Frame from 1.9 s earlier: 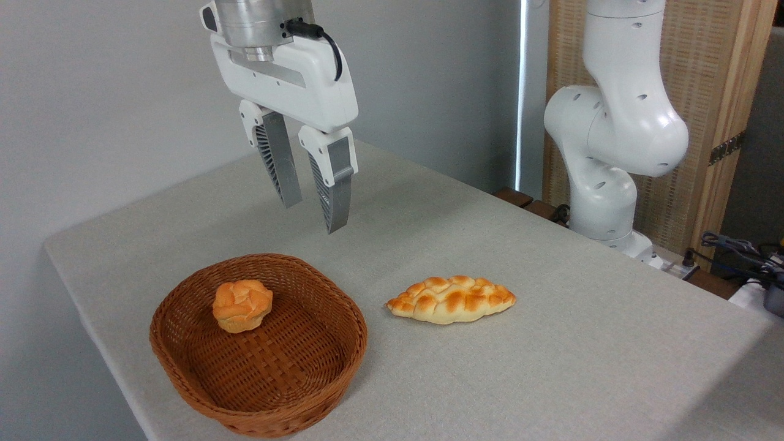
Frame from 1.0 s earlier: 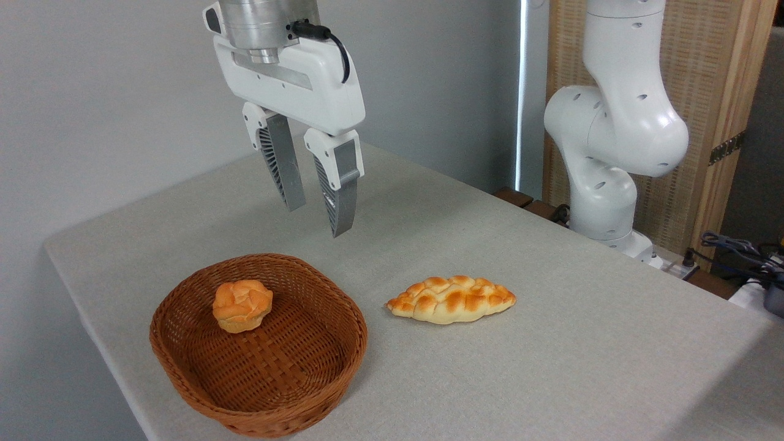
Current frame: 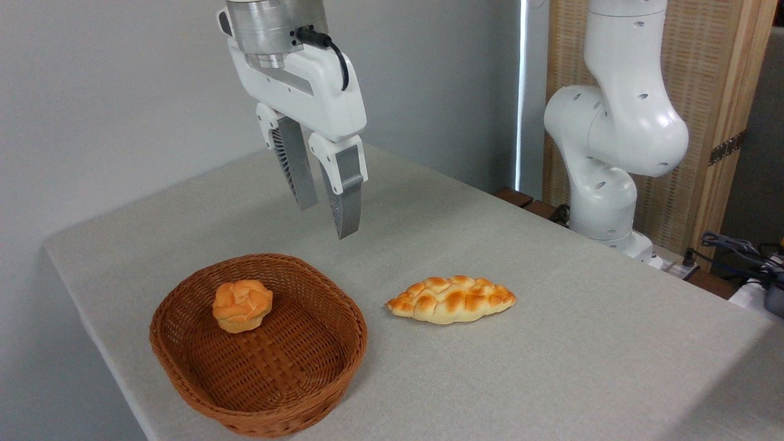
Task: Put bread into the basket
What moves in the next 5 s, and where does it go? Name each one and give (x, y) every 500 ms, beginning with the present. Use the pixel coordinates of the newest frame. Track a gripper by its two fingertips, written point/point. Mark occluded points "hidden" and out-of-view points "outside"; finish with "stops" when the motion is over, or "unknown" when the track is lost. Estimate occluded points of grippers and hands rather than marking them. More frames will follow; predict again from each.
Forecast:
long braided bread: (451, 300) (451, 300) (451, 300) (451, 300) (451, 300) (451, 300) (451, 300) (451, 300) (449, 286) (433, 278) (365, 294)
white gripper with grey fingers: (309, 207)/(348, 235) (352, 219)/(381, 251) (394, 233)/(413, 269) (427, 261)/(440, 300) (437, 273)/(450, 311) (442, 282)/(456, 320) (442, 287)/(454, 325) (445, 294)/(453, 317) (445, 278)/(449, 302) (433, 269)/(433, 293) (368, 283)/(369, 308)

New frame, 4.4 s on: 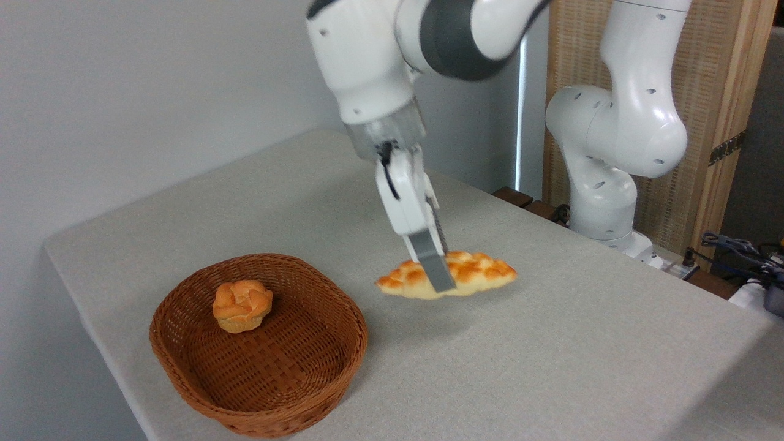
long braided bread: (447, 274) (379, 290) (311, 306) (243, 322) (244, 322) (250, 331) (258, 344) stops
white gripper with grey fingers: (446, 266)/(446, 290) (381, 280)/(382, 305) (316, 294)/(318, 321) (251, 309)/(255, 336) (251, 306)/(257, 339) (253, 301)/(261, 340) (243, 281)/(262, 320) (248, 242)/(284, 277) (289, 220)/(333, 252) (297, 215)/(341, 244) (283, 211)/(326, 240)

